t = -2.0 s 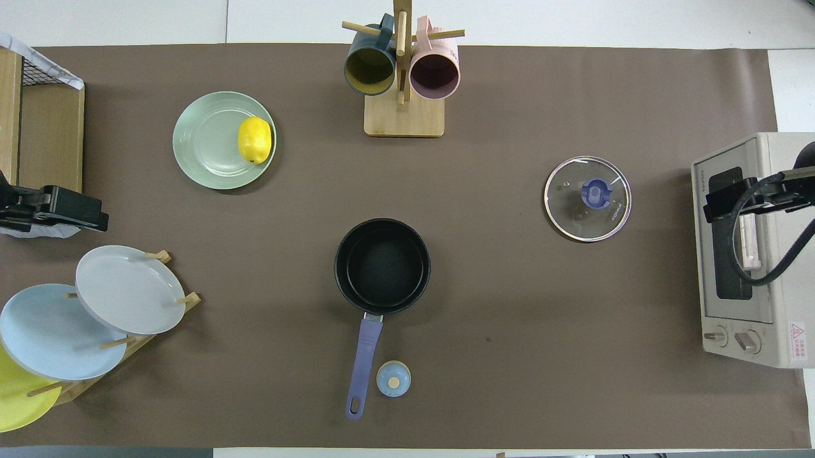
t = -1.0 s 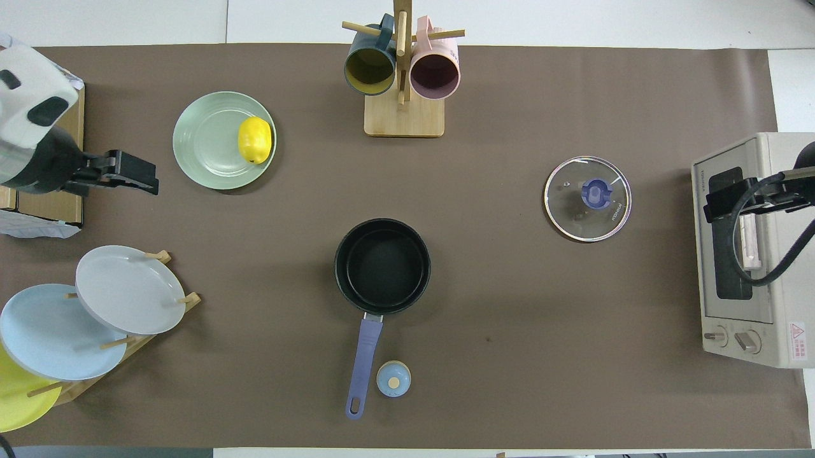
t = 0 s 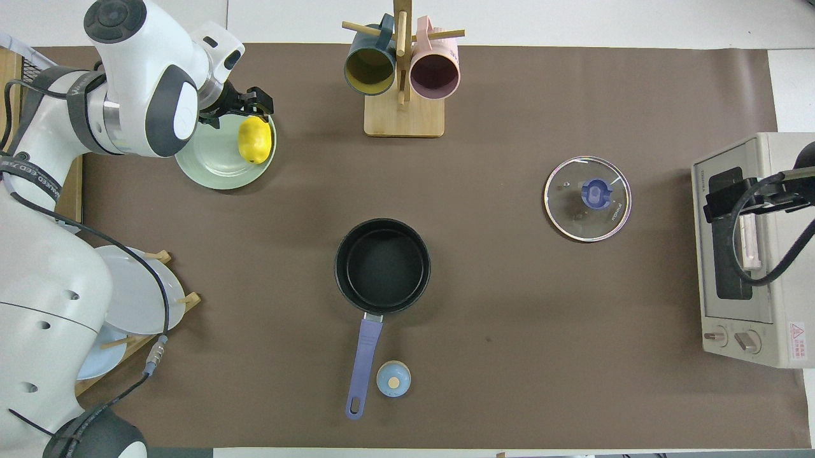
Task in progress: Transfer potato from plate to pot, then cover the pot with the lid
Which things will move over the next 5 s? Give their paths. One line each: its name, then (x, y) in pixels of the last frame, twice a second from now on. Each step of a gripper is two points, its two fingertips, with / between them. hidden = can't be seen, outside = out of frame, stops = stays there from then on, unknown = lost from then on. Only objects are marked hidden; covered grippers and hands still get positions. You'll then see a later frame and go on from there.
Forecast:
yellow potato: (255, 140) (255, 140) (254, 140) (246, 143) (234, 146) (270, 191) (364, 270) (381, 285) stops
robot's left gripper: (263, 115)/(218, 121) (268, 125)/(225, 131) (270, 131)/(227, 136) (262, 132)/(234, 136) (239, 119)/(207, 125) (320, 200)/(282, 211) (393, 261)/(360, 270) (394, 264)/(364, 272) stops
robot's right gripper: (784, 203)/(710, 213) (783, 203)/(709, 214) (734, 184)/(668, 196) (672, 171)/(617, 182) (638, 169)/(589, 181) (626, 175)/(579, 185) (621, 178)/(576, 189) (615, 181)/(572, 195) (615, 182)/(573, 198) (609, 185)/(576, 198) (607, 186)/(578, 197)

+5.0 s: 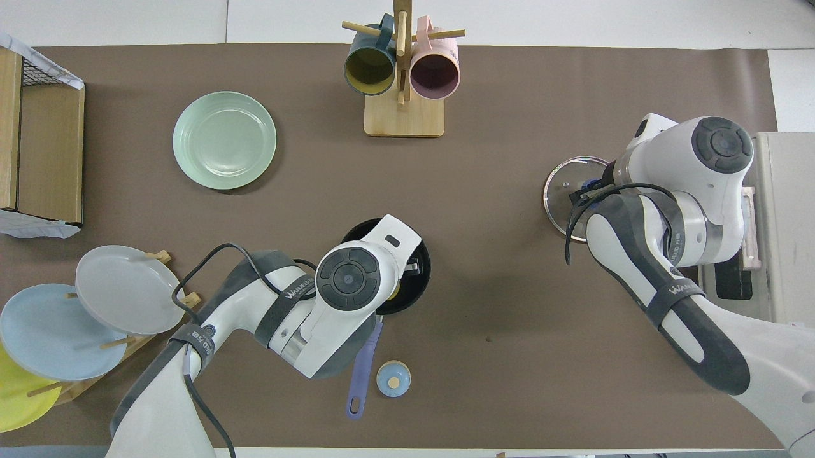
glass lid with blue knob: (587, 198) (580, 195) (547, 197) (496, 211) (433, 234) (378, 259) (373, 262) (377, 263) (383, 264) stops
robot's left gripper: (398, 265)/(369, 270) (404, 263)/(359, 270) (386, 248)/(336, 254) (302, 224)/(240, 232) (122, 201)/(53, 198) (115, 215)/(45, 215) (92, 208)/(16, 209) (109, 208)/(37, 209) (108, 204)/(36, 205) (104, 208)/(32, 210) (104, 213)/(31, 215)
robot's right gripper: (607, 186)/(578, 197) (603, 181)/(574, 193) (572, 182)/(540, 191) (528, 195)/(493, 201) (454, 225)/(416, 226) (401, 253)/(364, 252) (393, 258)/(357, 257) (395, 262)/(360, 262) stops

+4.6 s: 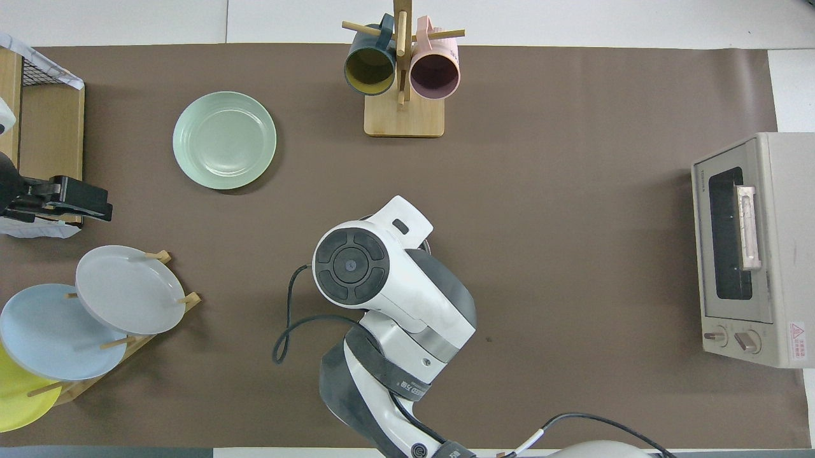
robot's left gripper: (103, 211)/(31, 213) (104, 213)/(31, 215) (104, 214)/(32, 215) (104, 214)/(31, 215) (90, 215)/(15, 217) (66, 223)/outside (93, 224)/(18, 226) (94, 222)/(20, 224) (96, 222)/(22, 224) (93, 212)/(20, 215) (92, 212)/(18, 215)
robot's right gripper: (400, 257)/(365, 258) (399, 257)/(365, 258) (399, 257)/(365, 259) (401, 259)/(366, 260) (401, 260)/(366, 259) (400, 262)/(365, 262) (402, 262)/(364, 263) (426, 235)/(371, 236) (554, 189)/(491, 193) (693, 193)/(621, 203) (729, 205)/(657, 212)

